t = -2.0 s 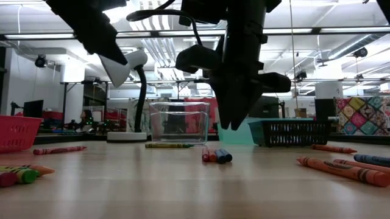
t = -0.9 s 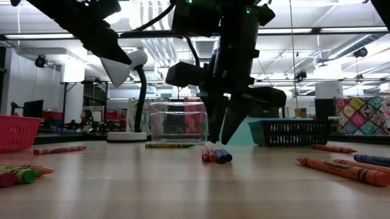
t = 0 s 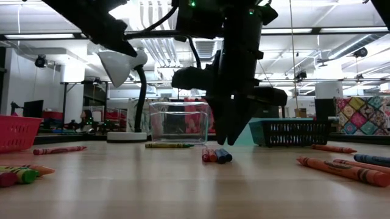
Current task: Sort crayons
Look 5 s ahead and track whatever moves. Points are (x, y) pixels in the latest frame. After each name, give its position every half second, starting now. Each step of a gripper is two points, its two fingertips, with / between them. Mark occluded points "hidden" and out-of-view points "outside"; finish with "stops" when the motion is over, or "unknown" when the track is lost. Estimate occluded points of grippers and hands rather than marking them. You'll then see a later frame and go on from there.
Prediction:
robot's left gripper: (134, 53)/(136, 54) (133, 47)/(135, 47) (133, 37)/(135, 35) (138, 51)/(140, 51) (147, 47)/(149, 48) (147, 48)/(149, 49) (147, 36)/(148, 36) (134, 8)/(133, 5) (136, 0)/outside stops
robot's right gripper: (225, 141)/(231, 141) (234, 139)/(240, 139) (222, 140)/(228, 140) (220, 140)/(226, 141) (238, 144)/(243, 144) (233, 130)/(239, 131) (232, 129)/(239, 130) (226, 129)/(232, 130) (225, 144)/(232, 145) (231, 145)/(237, 145) (223, 137)/(229, 138)

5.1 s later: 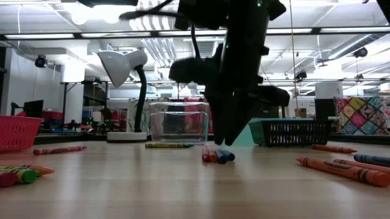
dark blue crayon: (227, 155) (245, 153) (254, 153) (254, 137) (226, 100) (210, 89) (246, 113) hidden hidden hidden hidden
robot's left gripper: (136, 1)/outside (136, 1)/outside (136, 2)/outside (136, 2)/(136, 0) outside (135, 11)/(135, 11) (132, 14)/(133, 13) (134, 13)/(135, 11) (148, 36)/(149, 34) (114, 88)/(116, 88) (100, 123)/(103, 126)
robot's right gripper: (223, 141)/(229, 142) (232, 148)/(238, 147) (245, 152)/(250, 151) (248, 155)/(249, 155) (216, 87)/(216, 87) (183, 65)/(183, 65) (251, 118)/(251, 118) (250, 127)/(251, 126) (235, 94)/(236, 94) (229, 82)/(230, 83) (234, 89)/(235, 91)

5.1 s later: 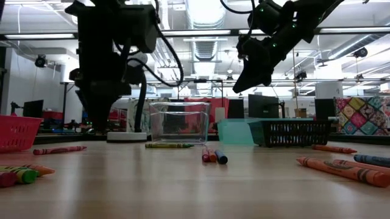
red crayon: (60, 150) (60, 150) (60, 150) (115, 97) (161, 50) (175, 35) (189, 20) (227, 50) (281, 111) hidden hidden
robot's left gripper: (96, 127)/(100, 130) (73, 135)/(75, 140) (73, 148)/(75, 151) (96, 133)/(96, 133) (175, 25)/(175, 25) outside (195, 0)/outside (194, 1)/outside (182, 11)/(185, 6) (181, 17)/(184, 14) (174, 48)/(176, 46)
robot's right gripper: (234, 90)/(235, 91) (234, 90)/(235, 92) (234, 90)/(235, 92) (232, 87)/(233, 88) (209, 56)/(208, 59) (192, 20)/(190, 27) (190, 18)/(188, 25) (191, 26)/(191, 27) (282, 115)/(282, 115) (287, 120)/(287, 119) (259, 106)/(260, 105)

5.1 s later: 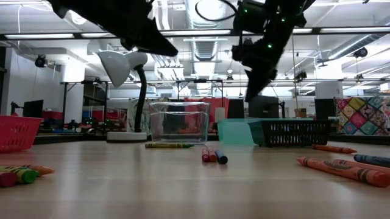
yellow crayon: (168, 146) (168, 146) (168, 146) (168, 146) (168, 146) (168, 146) (168, 146) (169, 147) (160, 112) (112, 73) (48, 44)
robot's left gripper: (174, 54)/(176, 53) (163, 78)/(164, 79) (154, 95)/(155, 97) (162, 123)/(163, 127) (159, 136)/(160, 142) (156, 143)/(157, 147) (155, 148)/(156, 151) (152, 154)/(152, 155) (148, 130)/(148, 130) (121, 63)/(121, 63) outside
robot's right gripper: (247, 101)/(248, 101) (218, 79)/(219, 79) (217, 76)/(218, 77) (216, 76)/(217, 76) (217, 77)/(218, 77) (218, 80)/(219, 80) (216, 79)/(217, 79) (216, 79)/(217, 79) (217, 79)/(217, 80) (222, 84)/(223, 85) (229, 91)/(229, 92)

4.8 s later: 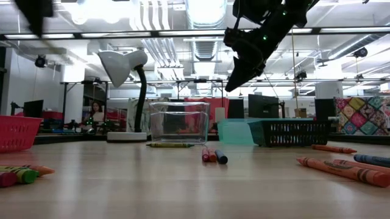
robot's left gripper: (37, 39)/(37, 39) outside outside outside (69, 60)/(71, 61) (116, 35)/(120, 37) (117, 43)/(118, 46) (106, 36)/(107, 37) (111, 26)/(111, 27) (121, 13)/(121, 13) (128, 6)/(129, 6)
robot's right gripper: (227, 90)/(228, 90) (228, 90)/(229, 90) (229, 84)/(229, 85) (257, 90)/(256, 91) (307, 90)/(305, 93) (257, 64)/(257, 67) (252, 68)/(253, 70) (305, 80)/(307, 81) (318, 106)/(321, 107) (329, 127)/(336, 127) (322, 155)/(331, 154)

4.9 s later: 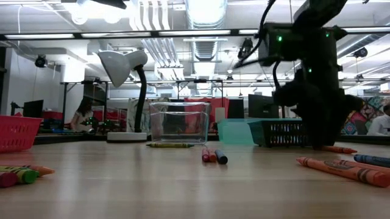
orange crayon: (334, 149) (335, 150) (316, 120) (232, 45) (193, 41) (185, 86) (183, 100) (182, 107) hidden hidden hidden
robot's left gripper: (126, 9)/(127, 9) (135, 14)/(136, 14) (144, 14)/(145, 14) (145, 15)/(145, 15) (146, 11)/(147, 10) outside (149, 6)/(150, 5) stops
robot's right gripper: (319, 148)/(328, 148) (330, 167)/(334, 165) (298, 118)/(298, 118) (212, 23)/(212, 24) (188, 40)/(188, 40) (183, 81)/(183, 81) (180, 98)/(180, 97) (174, 101)/(174, 101) (175, 101)/(175, 101) (178, 104)/(178, 104) (179, 105)/(180, 105)

